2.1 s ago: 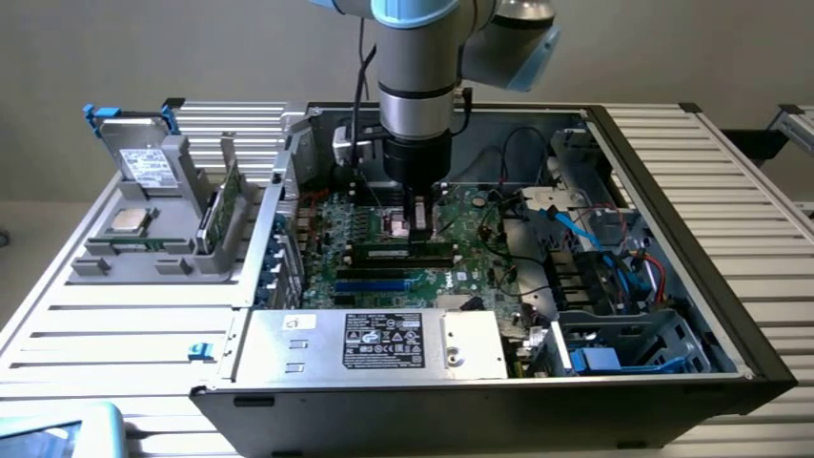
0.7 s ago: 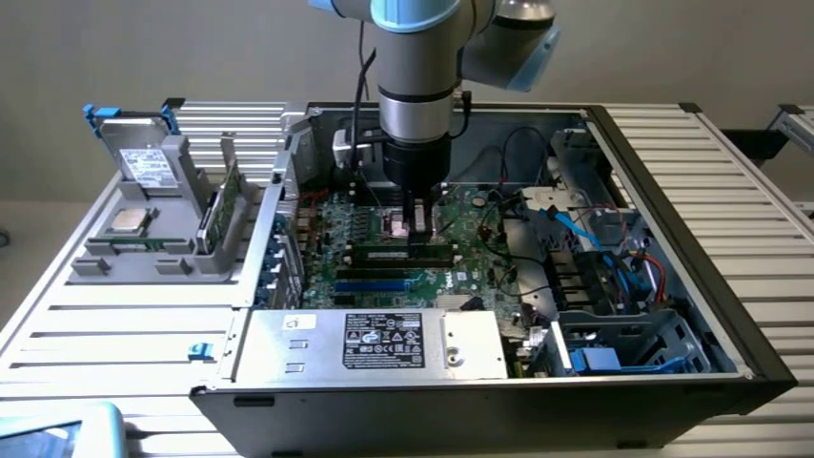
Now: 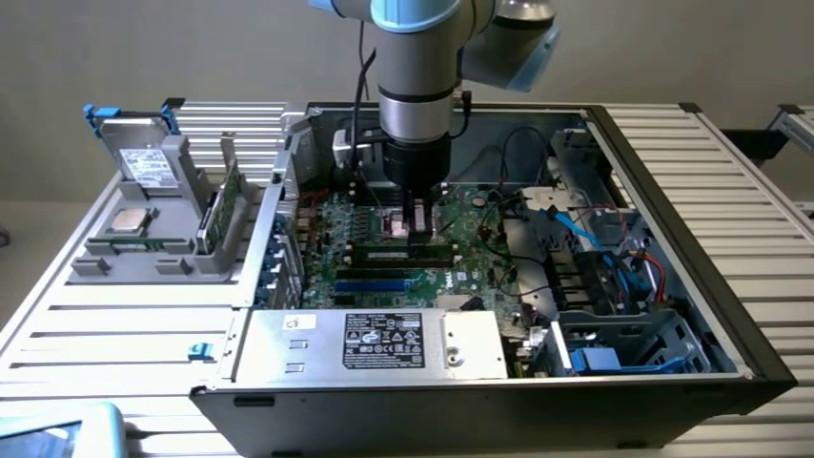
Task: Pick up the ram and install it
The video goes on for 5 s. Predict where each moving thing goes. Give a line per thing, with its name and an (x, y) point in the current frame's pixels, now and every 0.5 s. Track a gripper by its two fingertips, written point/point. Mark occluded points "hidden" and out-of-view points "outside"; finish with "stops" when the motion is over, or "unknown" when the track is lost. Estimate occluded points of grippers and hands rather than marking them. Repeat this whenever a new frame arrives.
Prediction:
gripper: (417, 249)/(417, 252) (416, 245)/(417, 252) (421, 234)/(422, 240) (428, 228)/(429, 235) (428, 228)/(429, 235) (428, 228)/(429, 235) (428, 229)/(429, 234) (428, 231)/(428, 231) (430, 234)/(430, 234) (429, 237)/(429, 238) (429, 240)/(429, 241)

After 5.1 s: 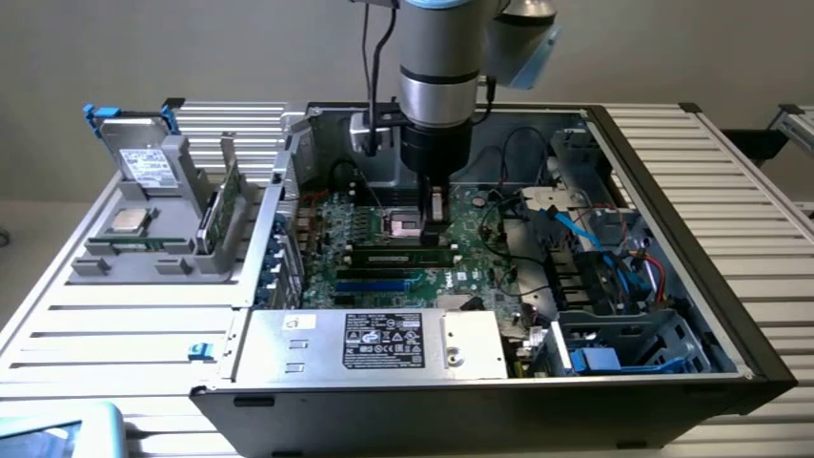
gripper: (430, 241)/(430, 241) (431, 243)/(431, 243) (431, 245)/(431, 245) (431, 246)/(431, 246) (431, 247)/(431, 248) (431, 249)/(431, 249) (430, 247)/(430, 247) (418, 245)/(418, 245) (402, 245)/(402, 245) (389, 245)/(389, 246) (388, 247)/(388, 247)

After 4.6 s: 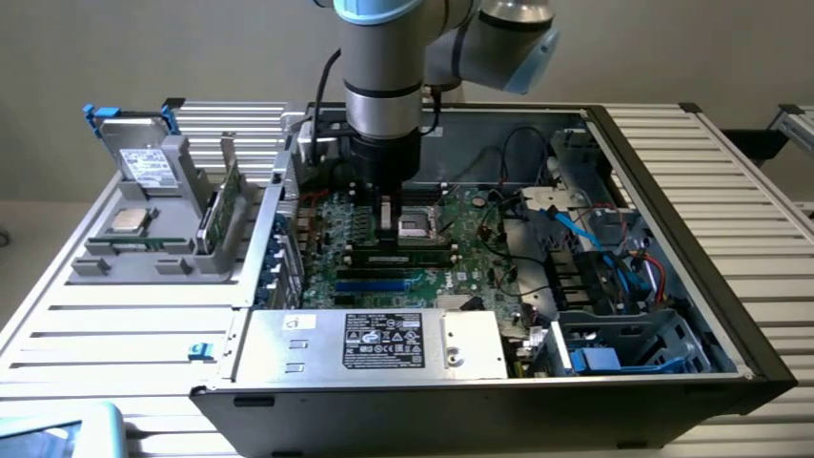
gripper: (389, 246)/(389, 246) (388, 247)/(388, 248) (388, 249)/(388, 249) (388, 250)/(388, 251) (388, 246)/(388, 246) (392, 239)/(392, 239) (402, 235)/(402, 235) (409, 234)/(409, 234) stops

